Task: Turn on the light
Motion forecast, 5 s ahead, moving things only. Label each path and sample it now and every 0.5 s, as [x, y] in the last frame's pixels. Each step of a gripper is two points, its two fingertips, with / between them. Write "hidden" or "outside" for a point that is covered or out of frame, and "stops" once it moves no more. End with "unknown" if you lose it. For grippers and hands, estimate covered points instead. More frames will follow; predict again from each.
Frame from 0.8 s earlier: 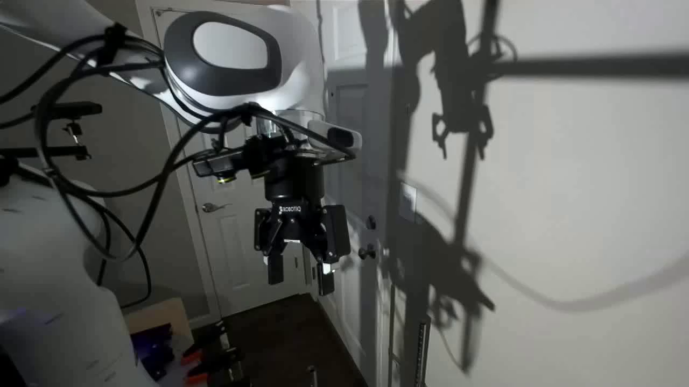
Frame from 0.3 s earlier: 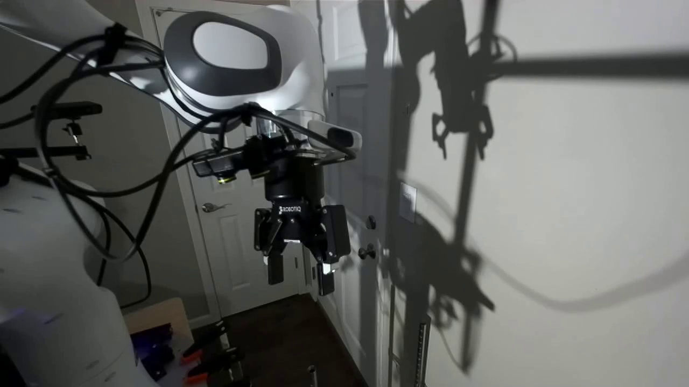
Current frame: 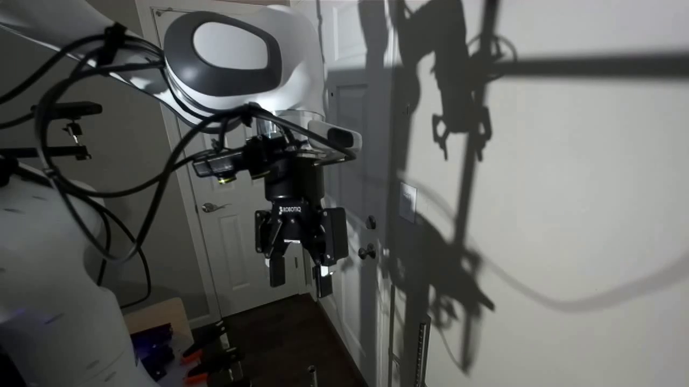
gripper: [323, 294]/[280, 286] [317, 299]/[296, 294] [340, 278]/[340, 278] [355, 256]/[354, 256] [363, 234]/[362, 234] [365, 227]/[365, 227] [363, 227]/[362, 227] [363, 227]/[363, 227] [361, 227]/[360, 227] [360, 213]/[360, 213] [369, 207]/[369, 207]

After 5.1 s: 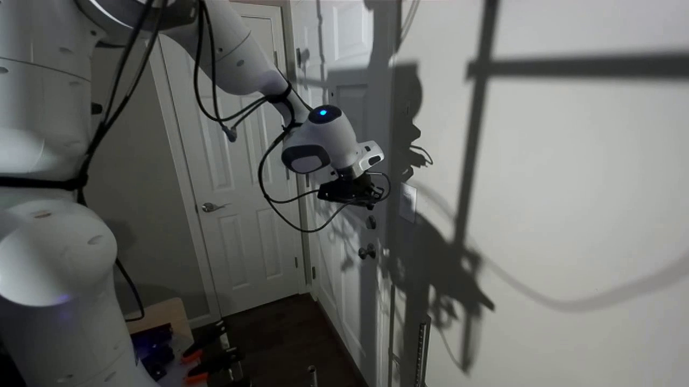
gripper: [371, 208]/[370, 208] [388, 210]/[388, 210] [400, 204]/[400, 204] [408, 203]/[408, 203] [407, 203]/[406, 203] [392, 192]/[392, 192] [380, 206]/[379, 206] [385, 210]/[384, 210] [392, 203]/[392, 203] [398, 203]/[398, 203] [404, 200]/[404, 200]

